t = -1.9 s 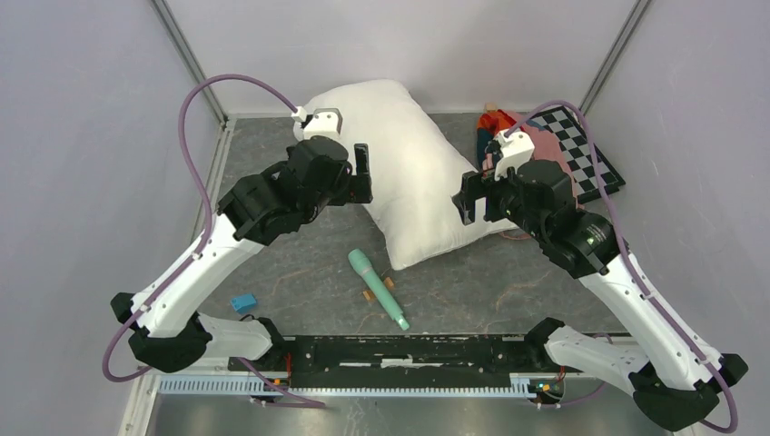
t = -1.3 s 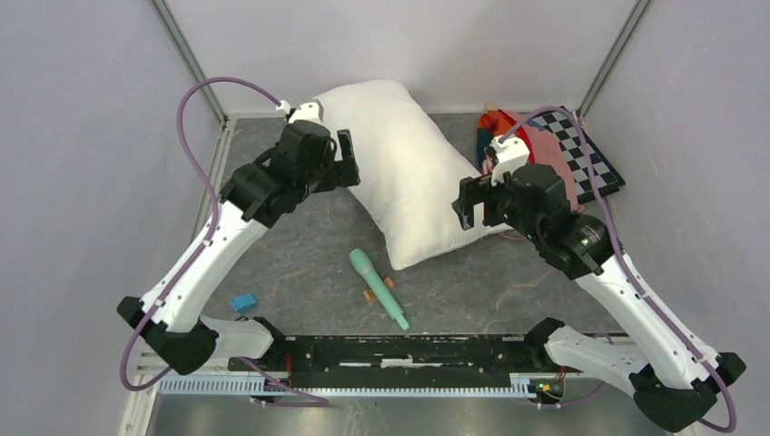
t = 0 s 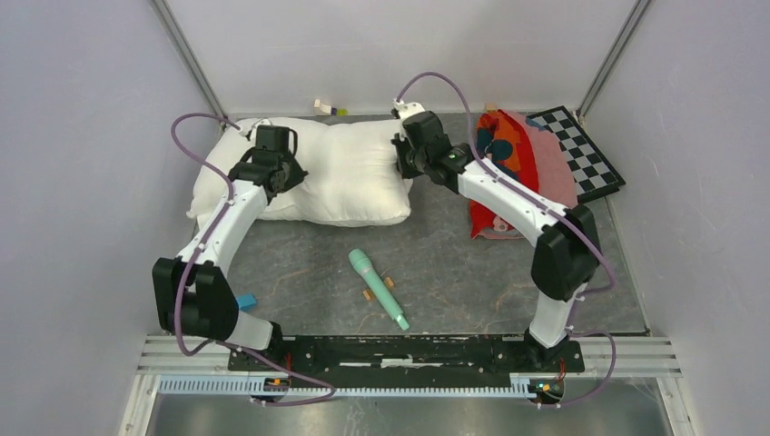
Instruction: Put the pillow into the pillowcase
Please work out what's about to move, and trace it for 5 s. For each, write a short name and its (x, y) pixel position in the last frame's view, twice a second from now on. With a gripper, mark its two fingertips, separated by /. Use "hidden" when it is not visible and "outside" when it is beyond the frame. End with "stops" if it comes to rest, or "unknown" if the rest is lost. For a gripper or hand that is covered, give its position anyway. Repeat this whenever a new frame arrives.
pink and red patterned pillowcase: (522, 176) (522, 176) (522, 176) (515, 178) (499, 182) (483, 176) (470, 169) (469, 167) (526, 172) (541, 204) (519, 231)
robot's left gripper: (298, 177)/(298, 177) (280, 169)/(292, 159) (313, 159)/(343, 145) (346, 190)/(379, 184) (343, 197)/(375, 192) (362, 198)/(393, 195) (406, 198)/(438, 202) (414, 207)/(442, 214) (495, 240)/(495, 240) (600, 262)/(600, 262) (474, 139)/(474, 139)
robot's right gripper: (402, 165)/(402, 165) (472, 138)/(509, 136) (526, 183)/(555, 188) (529, 198)/(535, 199) (442, 156)/(442, 156) (407, 143)/(407, 143) (421, 101)/(421, 101) (475, 76)/(475, 76) (578, 58)/(578, 58) outside (517, 34)/(517, 34)

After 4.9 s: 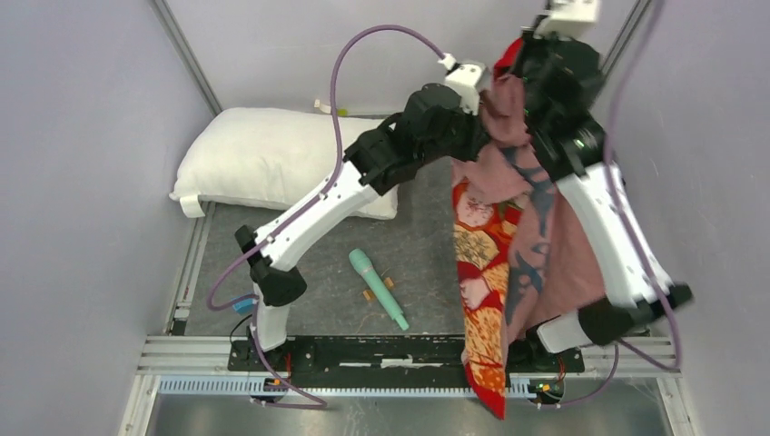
white pillow: (298, 163) (298, 163) (298, 163) (298, 163) (298, 163) (298, 163) (298, 163) (292, 164) (285, 167) (284, 171) (285, 173)
pink and red patterned pillowcase: (522, 231) (495, 225) (483, 224) (475, 224) (524, 195) (526, 221) (520, 225) (520, 225) (520, 225) (515, 224) (510, 222)
robot's left gripper: (491, 139)/(491, 139) (412, 179)/(412, 179) (414, 176)/(414, 176) (417, 178)/(417, 178) (428, 209)/(428, 209) (440, 242)/(467, 248) (381, 151)/(417, 148) (379, 171)/(401, 173) (357, 173)/(357, 173) (353, 172)/(353, 172) (353, 178)/(353, 178)
robot's right gripper: (534, 28)/(534, 28) (441, 107)/(466, 108) (501, 210)/(536, 218) (503, 249)/(508, 251) (582, 163)/(582, 163) (555, 169)/(588, 174) (445, 200)/(475, 197) (427, 211)/(456, 203) (409, 192)/(430, 180) (422, 176)/(428, 173) (411, 147)/(429, 143)

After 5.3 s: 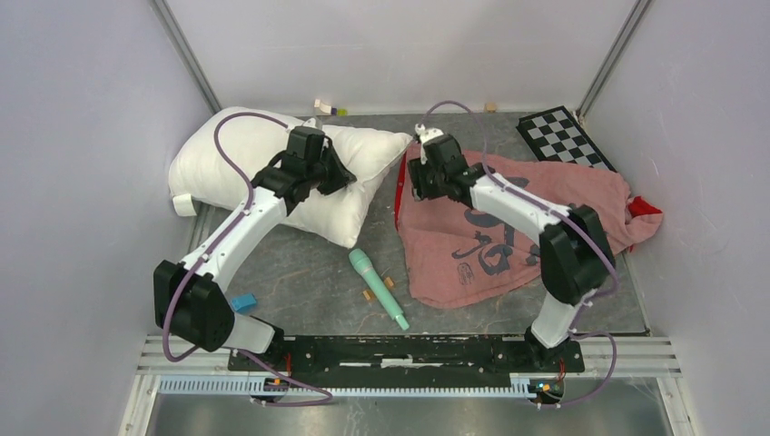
robot's left gripper: (353, 178)/(353, 178) (354, 177)/(354, 177) (354, 178)/(354, 178) (357, 180)/(357, 180) (375, 184)/(375, 184) (374, 181)/(374, 181) (373, 181)/(373, 181) (373, 182)/(373, 182) (373, 183)/(373, 183) (369, 178)/(369, 178) (367, 182)/(367, 182)
robot's right gripper: (414, 193)/(431, 188) (409, 226)/(420, 220) (409, 230)/(418, 224) (440, 208)/(440, 208) (470, 216)/(484, 213) (432, 253)/(446, 247) (415, 283)/(433, 272) (417, 281)/(419, 280) (418, 300)/(436, 284) (417, 225)/(435, 218) (433, 207)/(433, 207)

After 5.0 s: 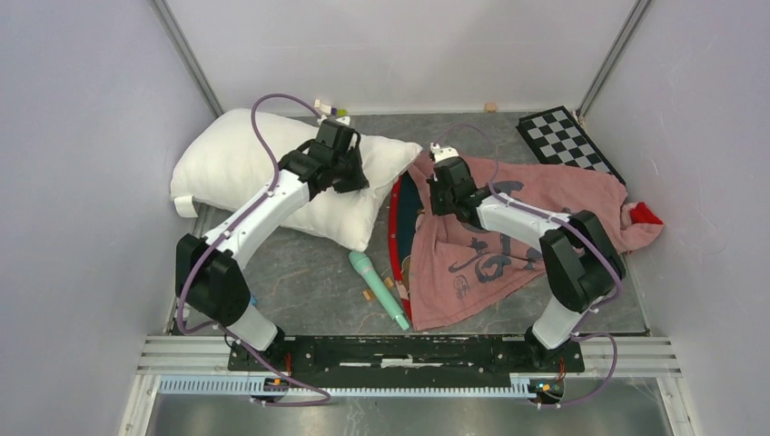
white pillow: (292, 176) (296, 184) (300, 187) (316, 186) (326, 183) (331, 181) (331, 181) (331, 181) (332, 181) (335, 183) (338, 190)
pink and red patterned pillowcase: (507, 229) (508, 228) (510, 228) (512, 228) (513, 226) (514, 225) (514, 225) (514, 225) (514, 225) (517, 220) (523, 213)
robot's left gripper: (366, 184)/(366, 184) (368, 208)/(368, 208) (366, 217)/(366, 217) (407, 198)/(407, 198) (427, 185)/(427, 185) (422, 181)/(444, 184) (396, 178)/(428, 184) (403, 201)/(415, 203) (406, 201)/(409, 201) (418, 195)/(420, 195) (439, 216)/(441, 216)
robot's right gripper: (435, 204)/(435, 204) (444, 180)/(444, 180) (447, 170)/(447, 170) (443, 173)/(443, 173) (445, 178)/(445, 178) (448, 201)/(462, 196) (445, 243)/(460, 238) (441, 244)/(459, 238) (432, 254)/(447, 248) (444, 242)/(444, 242) (434, 236)/(434, 236)

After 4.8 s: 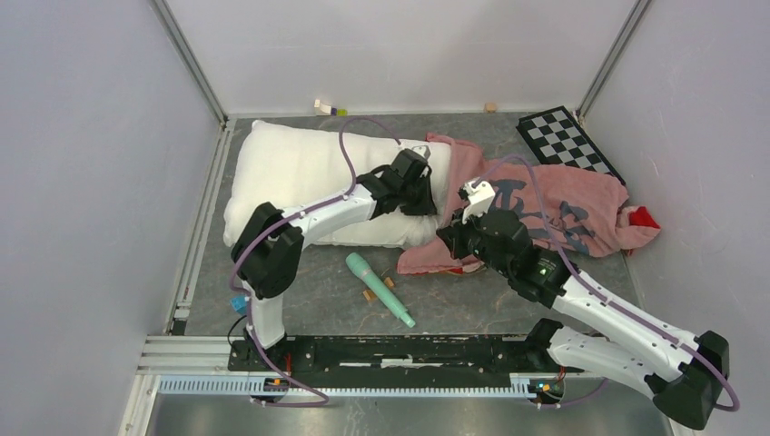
white pillow: (338, 188) (338, 195) (338, 193) (340, 193) (343, 192) (351, 195) (354, 194) (364, 193) (393, 182) (401, 179) (402, 180)
robot's left gripper: (433, 212)/(435, 212) (423, 221)/(439, 220) (398, 178)/(430, 175) (376, 168)/(403, 164) (391, 168)/(391, 168) (405, 171)/(405, 171) (397, 164)/(412, 155) (311, 175)/(343, 161) (354, 175)/(355, 175) (364, 173)/(364, 173) (363, 176)/(363, 176)
robot's right gripper: (436, 232)/(436, 232) (441, 230)/(460, 222) (444, 168)/(466, 163) (437, 147)/(458, 144) (442, 138)/(442, 138) (413, 156)/(413, 156) (421, 175)/(446, 168) (431, 206)/(456, 199) (421, 163)/(448, 155) (448, 184)/(471, 178) (458, 186)/(461, 185)

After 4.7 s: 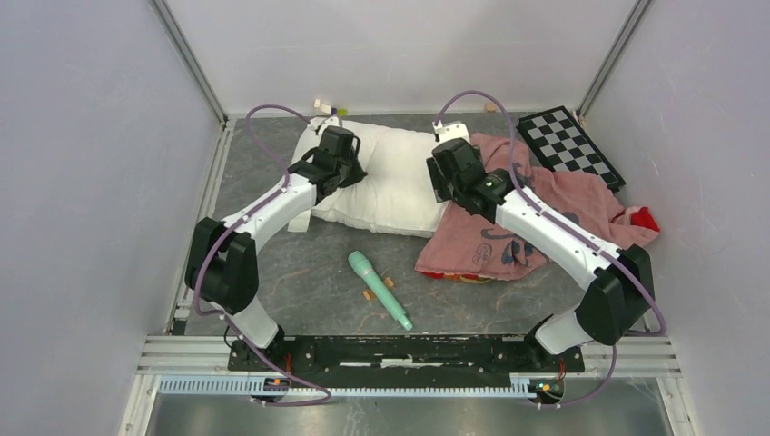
white pillow: (401, 179) (404, 181) (405, 182) (405, 182) (413, 185) (420, 186) (411, 190) (403, 193) stops
robot's left gripper: (363, 174)/(363, 174) (368, 179)/(368, 179) (378, 184)/(378, 184) (379, 185)/(379, 185) (380, 176)/(400, 169) (403, 165)/(427, 157) (402, 137)/(423, 130) (422, 182)/(422, 182) stops
robot's right gripper: (445, 186)/(470, 179) (426, 155)/(426, 155) (406, 170)/(429, 160) (436, 120)/(465, 115) (451, 160)/(465, 158) (452, 160)/(465, 158) (439, 157)/(446, 155) (432, 138)/(458, 132) (449, 156)/(478, 148) (464, 156)/(476, 154) (461, 137)/(461, 137)

